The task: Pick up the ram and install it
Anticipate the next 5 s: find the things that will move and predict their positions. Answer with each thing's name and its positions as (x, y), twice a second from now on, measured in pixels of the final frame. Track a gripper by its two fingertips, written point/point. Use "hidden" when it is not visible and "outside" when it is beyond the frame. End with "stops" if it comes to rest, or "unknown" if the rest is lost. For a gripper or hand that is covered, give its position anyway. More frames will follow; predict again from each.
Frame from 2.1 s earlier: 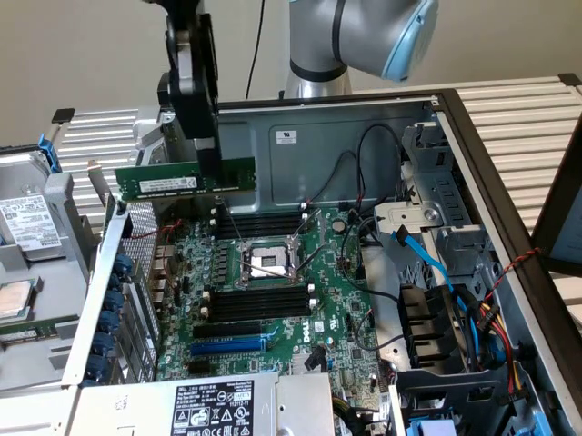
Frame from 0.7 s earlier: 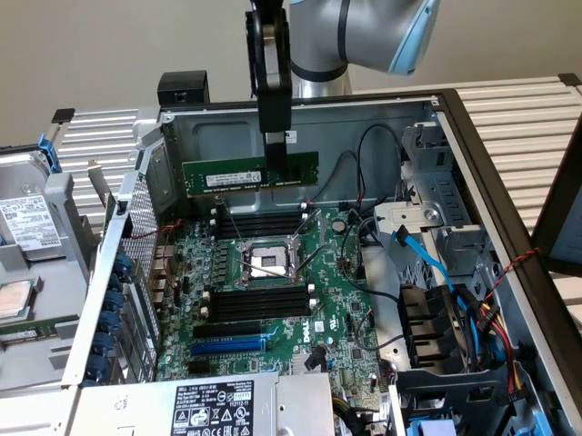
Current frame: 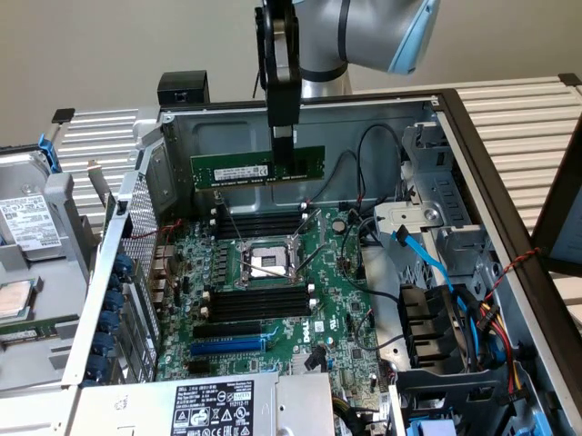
green RAM stick: (258, 168) (261, 164) (262, 164) (262, 169) (263, 175) (263, 180) (262, 184) (258, 188) (253, 194) (250, 203) (250, 211)
black two-finger gripper: (285, 173)/(285, 168) (286, 169)/(286, 164) (287, 168)/(287, 164) (287, 174)/(287, 169) (287, 179)/(287, 175) (286, 184)/(286, 180) (284, 188)/(284, 184) (281, 192)/(281, 187) (275, 197)/(275, 193) (271, 206)/(271, 201) (270, 213)/(270, 208)

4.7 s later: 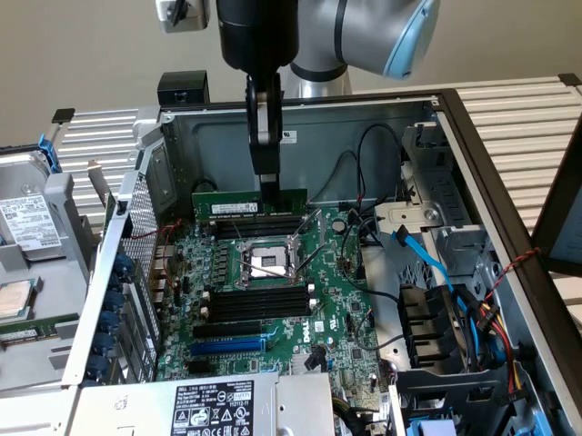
green RAM stick: (250, 206) (250, 214) (251, 221) (251, 229) (251, 238) (252, 247) (254, 256) (255, 254) (255, 256) (255, 260) (255, 264)
black two-finger gripper: (270, 209)/(270, 204) (270, 216)/(270, 211) (270, 223)/(270, 218) (270, 231)/(270, 226) (270, 239)/(270, 234) (270, 247)/(270, 243) (271, 256)/(271, 251) (272, 255)/(272, 250) (273, 256)/(273, 252) (272, 260)/(272, 255) (272, 264)/(272, 259)

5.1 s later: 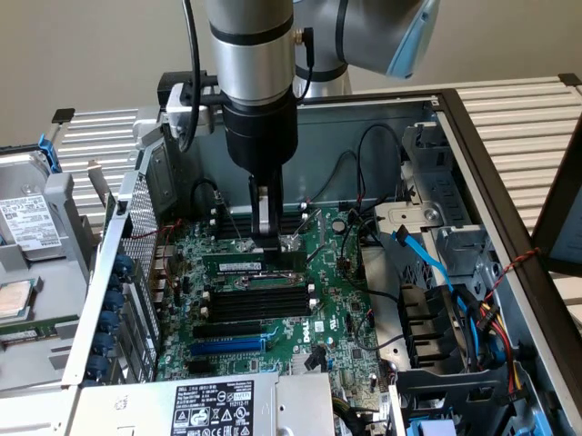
green RAM stick: (255, 264) (255, 267) (256, 270) (256, 272) (255, 274) (252, 277) (253, 279) (256, 281) (256, 284) (256, 286) (256, 288)
black two-finger gripper: (272, 264)/(272, 260) (272, 267)/(272, 263) (273, 270)/(273, 265) (273, 272)/(273, 267) (272, 274)/(272, 269) (270, 277)/(270, 272) (271, 279)/(271, 274) (274, 281)/(274, 277) (274, 283)/(274, 279) stops

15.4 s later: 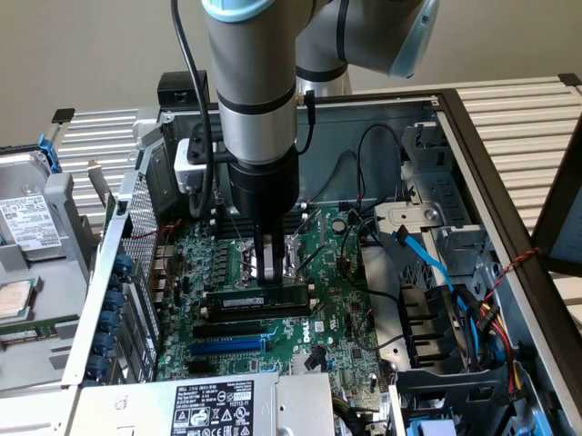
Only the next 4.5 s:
black two-finger gripper: (272, 295)/(272, 291) (271, 296)/(271, 291) (271, 296)/(271, 292) (271, 296)/(271, 292) (271, 296)/(271, 292) (271, 298)/(271, 289) (272, 302)/(271, 286) (272, 302)/(271, 286) (272, 297)/(271, 281) (273, 292)/(272, 276)

